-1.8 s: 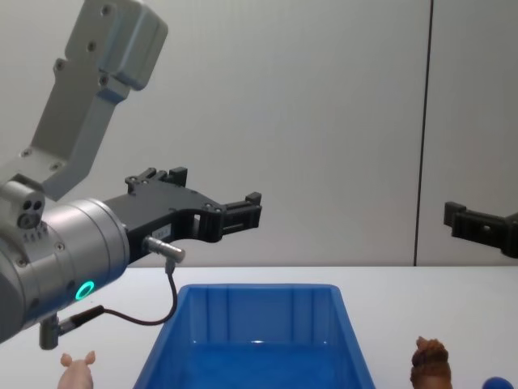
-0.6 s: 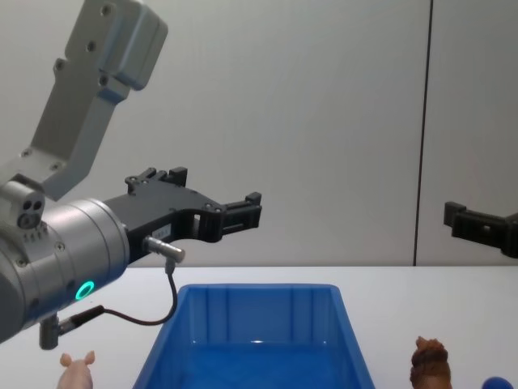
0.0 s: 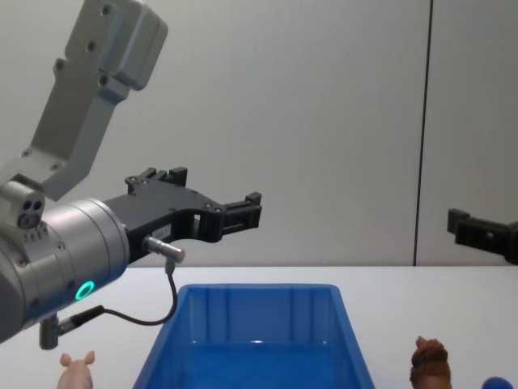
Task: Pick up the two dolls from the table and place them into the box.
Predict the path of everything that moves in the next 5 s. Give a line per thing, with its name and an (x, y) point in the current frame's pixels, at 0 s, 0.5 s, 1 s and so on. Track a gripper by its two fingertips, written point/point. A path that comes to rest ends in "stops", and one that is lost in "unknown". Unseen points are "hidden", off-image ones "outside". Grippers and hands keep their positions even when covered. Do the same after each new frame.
blue toy figure: (497, 387) (497, 387) hidden hidden hidden (500, 386) (482, 350) (449, 310) (365, 299) (312, 323) (307, 346)
robot's right gripper: (452, 224)/outside (466, 265)/outside (478, 318)/outside (475, 367)/outside outside outside (474, 357)/(491, 351) (431, 291)/(443, 286) (348, 284)/(358, 279) (267, 313)/(283, 304) (250, 326)/(296, 302)

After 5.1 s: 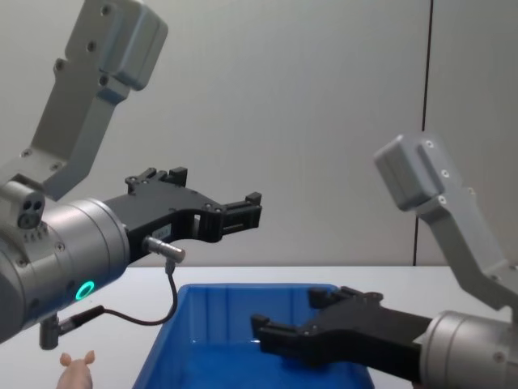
brown toy lion: (431, 370) (431, 370) (431, 370) (430, 370) (429, 370) (427, 370) (431, 353) (418, 313) (354, 303) (301, 326) (272, 375)
robot's right gripper: (255, 325)/(306, 300) (309, 322)/(375, 295) (368, 338)/(441, 313) (399, 373)/(475, 349) outside/(468, 377) outside outside (409, 338)/(435, 330) (340, 294)/(364, 287) (279, 316)/(317, 305) (268, 312)/(334, 293)

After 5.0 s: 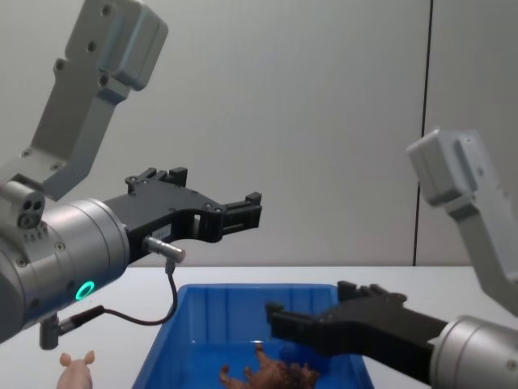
robot's left gripper: (182, 178)/(251, 203) (182, 178)/(251, 203) (182, 178)/(251, 203) (169, 181)/(239, 205) (117, 208)/(190, 228) (64, 255)/(141, 270) (42, 296)/(121, 306) (31, 333)/(112, 339) (32, 363)/(115, 367) (48, 379)/(109, 380) (64, 383)/(94, 383)
robot's right gripper: (268, 312)/(334, 293) (335, 293)/(405, 277) (394, 299)/(469, 285) (413, 301)/(490, 289) (418, 302)/(496, 289) stops

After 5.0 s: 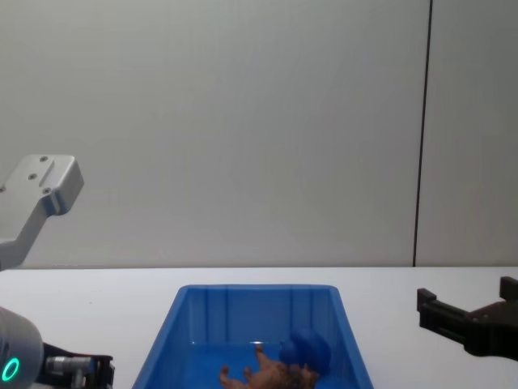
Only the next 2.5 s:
pink toy pig: hidden hidden (89, 301) (132, 303) (175, 305) (210, 306)
robot's left gripper: (64, 383)/(94, 383) (64, 384)/(95, 384) (83, 278)/(111, 282) (116, 197)/(142, 205) (162, 181)/(186, 189) (206, 185)/(243, 196)

